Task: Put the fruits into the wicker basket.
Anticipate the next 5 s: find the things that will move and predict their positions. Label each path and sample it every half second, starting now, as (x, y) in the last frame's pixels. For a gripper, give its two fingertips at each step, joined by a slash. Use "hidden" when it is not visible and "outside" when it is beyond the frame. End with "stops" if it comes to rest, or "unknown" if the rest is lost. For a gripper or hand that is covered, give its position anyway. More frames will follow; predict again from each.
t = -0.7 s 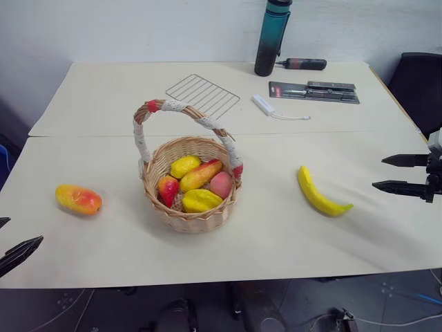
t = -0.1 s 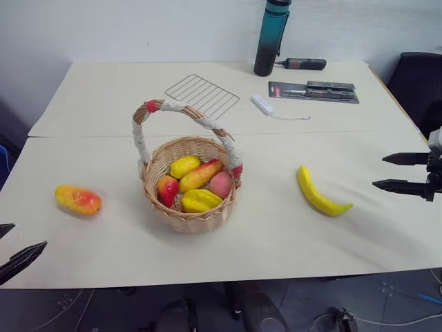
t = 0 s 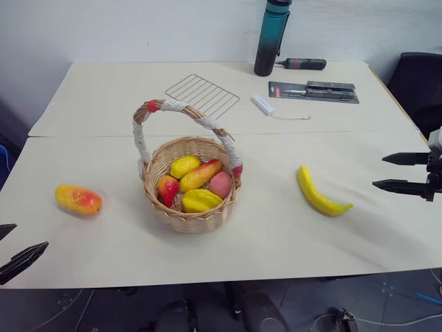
yellow-red mango: (79, 199) (81, 197) (84, 196) (89, 190) (93, 191) (133, 189) (190, 168) (192, 160) (192, 163) (189, 163) (186, 163)
yellow banana: (318, 197) (320, 198) (321, 199) (326, 201) (328, 203) (328, 203) (329, 202) (329, 202) (327, 201) (328, 184) (290, 152)
wicker basket: (191, 174) (193, 174) (195, 173) (200, 172) (203, 172) (204, 171) (202, 171) (203, 170) (201, 171) (199, 170) (196, 171)
left gripper: (17, 225)/(49, 243) (46, 218)/(64, 226) (75, 210)/(79, 210) (87, 186)/(92, 184) (95, 190)/(102, 190) (134, 187)/(142, 197) (185, 163)/(191, 186) (186, 157)/(180, 201) (200, 163)/(175, 225) (199, 157)/(178, 215) (189, 147)/(175, 205)
right gripper: (382, 159)/(372, 183) (352, 140)/(352, 176) (321, 122)/(331, 169) (314, 100)/(328, 160) (311, 94)/(321, 153) (313, 102)/(319, 156) (324, 125)/(318, 168) (349, 166)/(330, 195) (351, 198)/(329, 219) (334, 185)/(320, 200) (296, 155)/(288, 168)

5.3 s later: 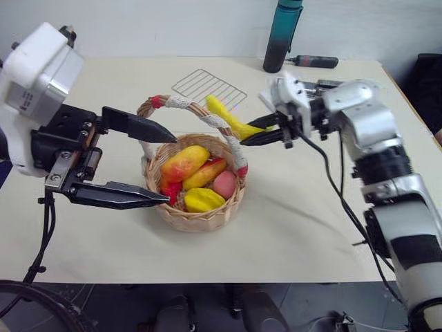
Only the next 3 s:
yellow-red mango: (184, 163) (185, 163) (183, 163) (182, 163) (196, 159) (267, 144) (341, 143)
yellow banana: (232, 122) (200, 142) (196, 166) (197, 172) (211, 171) (271, 161) (340, 164)
wicker basket: (194, 172) (194, 172) (192, 171) (192, 170) (208, 166) (280, 148) (347, 150)
left gripper: (178, 141)/(170, 199) (147, 142)/(148, 200) (151, 141)/(152, 198) (157, 137)/(156, 193) (162, 134)/(160, 189) (173, 126)/(169, 178) (189, 118)/(185, 166)
right gripper: (246, 124)/(240, 143) (211, 138)/(211, 158) (213, 142)/(216, 168) (227, 145)/(220, 171) (240, 154)/(235, 167) (313, 145)/(309, 150) (383, 154)/(378, 158)

